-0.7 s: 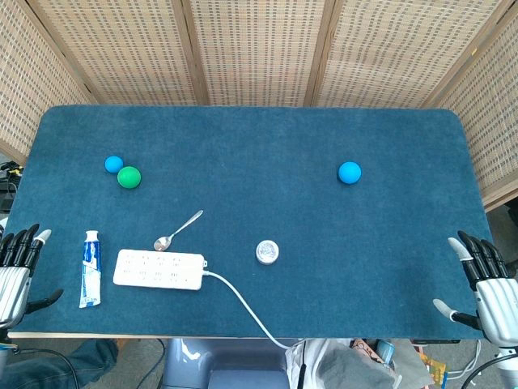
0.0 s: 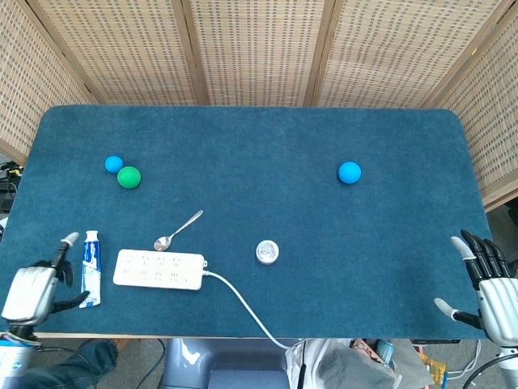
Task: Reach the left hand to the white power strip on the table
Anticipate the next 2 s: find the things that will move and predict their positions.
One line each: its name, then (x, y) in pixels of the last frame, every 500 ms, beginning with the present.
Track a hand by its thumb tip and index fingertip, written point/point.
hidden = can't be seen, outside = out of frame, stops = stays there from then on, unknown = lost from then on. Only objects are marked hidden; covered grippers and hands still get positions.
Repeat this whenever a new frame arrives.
left robot hand: (89, 292)/(78, 233) (133, 286)/(148, 257) (161, 288)/(177, 269) (169, 286)/(185, 270) (172, 285)/(188, 271)

